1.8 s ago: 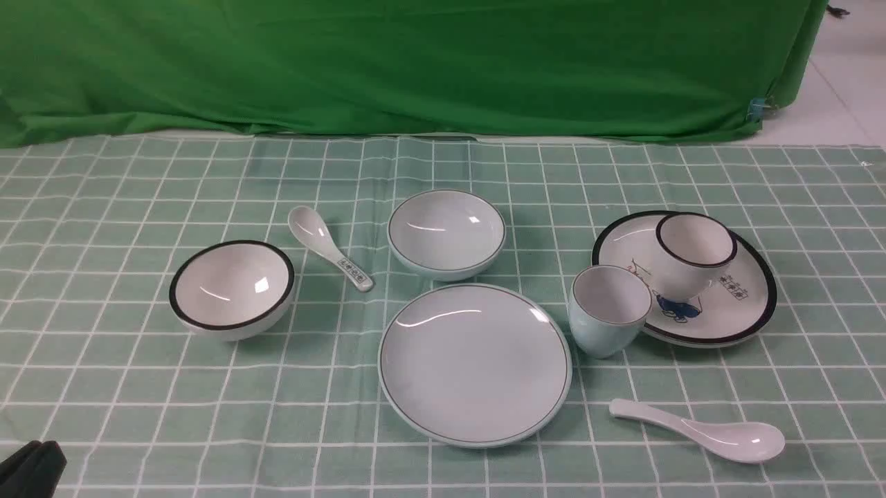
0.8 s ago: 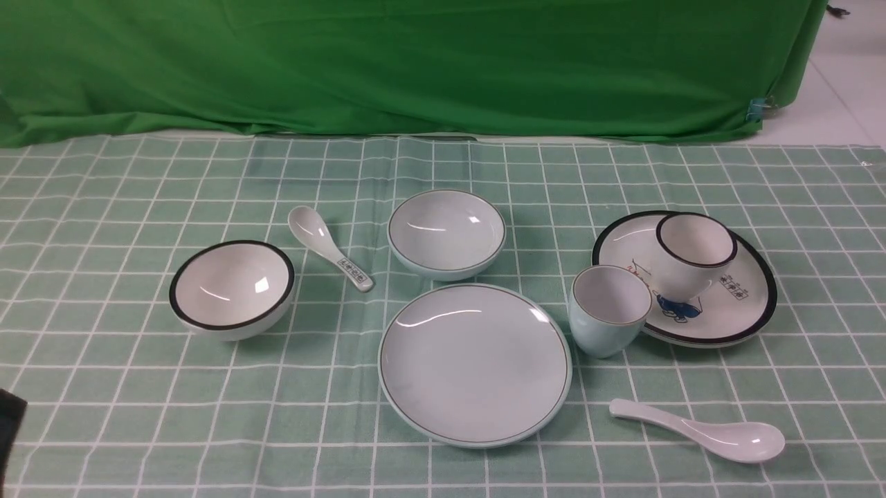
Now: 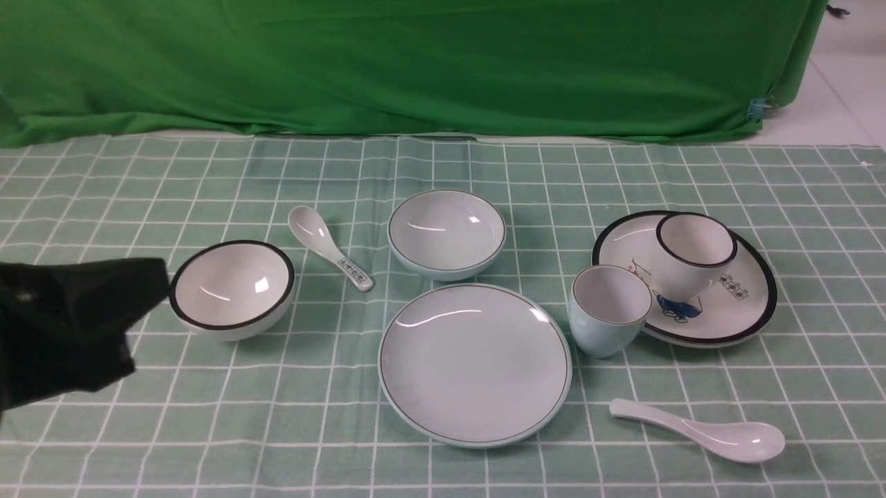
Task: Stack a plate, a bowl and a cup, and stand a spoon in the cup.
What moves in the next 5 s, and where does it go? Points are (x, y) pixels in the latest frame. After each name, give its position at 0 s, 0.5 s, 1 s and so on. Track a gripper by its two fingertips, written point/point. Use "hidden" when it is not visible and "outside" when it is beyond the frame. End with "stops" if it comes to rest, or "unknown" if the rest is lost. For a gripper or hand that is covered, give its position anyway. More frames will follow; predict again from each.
pale blue bowl: (446, 235) (446, 235) (446, 235) (446, 235) (442, 232) (429, 223) (444, 289) (474, 337) (486, 343) stops
pale blue cup: (609, 311) (609, 311) (609, 311) (609, 311) (609, 311) (609, 311) (609, 311) (609, 311) (609, 311) (609, 311) (587, 317)
robot's left gripper: (150, 279)/(153, 280) (329, 376)/(330, 378) (410, 270)/(411, 272) (430, 229)/(431, 266) (433, 251)/(430, 276) (429, 255)/(429, 258) (457, 364)/(457, 367) (479, 383)/(479, 393) (472, 331)/(485, 380) (351, 307)/(352, 307) (199, 384)/(200, 386)
robot's right gripper: outside outside outside outside outside outside outside outside (791, 442)/(825, 410) (602, 337)/(624, 311) (589, 341)/(604, 322)

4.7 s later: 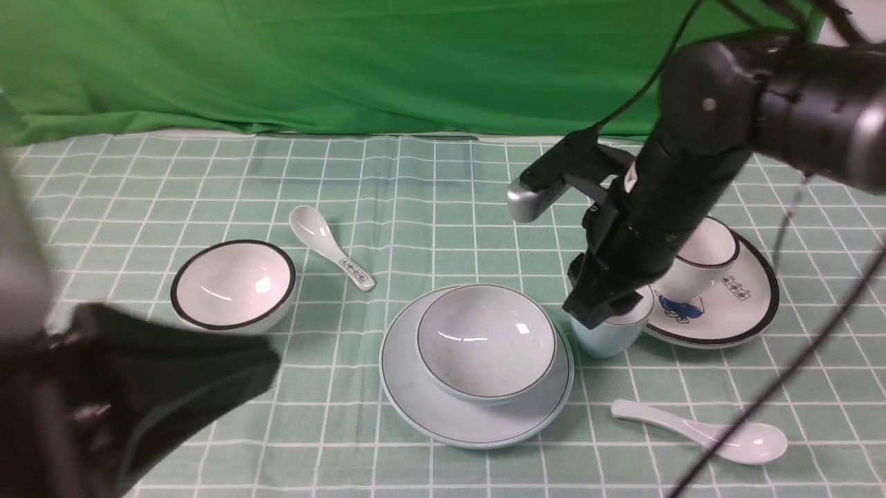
pale blue cup: (609, 311) (572, 321) (535, 330) (508, 335) (497, 331) (487, 327) stops
plain white ceramic spoon: (703, 432) (703, 432) (703, 432) (703, 432) (703, 432) (703, 432) (703, 431) (698, 420) (638, 353) (486, 246) (485, 261)
robot's left gripper: (257, 362)/(257, 363) (198, 384)/(199, 385) (198, 383)/(199, 384) (198, 404)/(198, 406) (198, 404)/(198, 406) (198, 404)/(198, 406) (201, 411)/(201, 413) (200, 416)/(202, 417) (199, 418)/(200, 420) (199, 417)/(200, 419) (198, 427)/(199, 429)
robot's right gripper: (581, 320)/(601, 296) (593, 334)/(598, 328) (506, 337)/(511, 330) (476, 353)/(481, 346) (462, 318)/(498, 276) (680, 447)/(696, 409) (640, 422)/(653, 387) (641, 423)/(650, 401) (582, 299)/(596, 288) (469, 194)/(488, 186) (472, 214)/(489, 207)

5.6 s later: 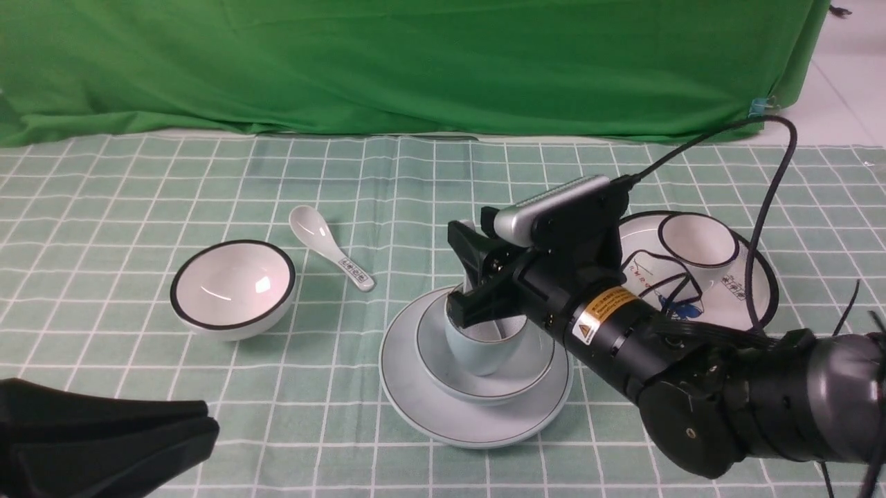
robot's left gripper: (198, 428)/(199, 430) (129, 433)/(130, 436) (196, 476)/(197, 478) outside outside outside outside (25, 421)/(27, 421) (31, 459)/(33, 459) stops
robot's right gripper: (452, 230)/(484, 216) (528, 340)/(561, 311) (638, 455)/(643, 449) (765, 391)/(766, 389) outside outside outside outside outside stops

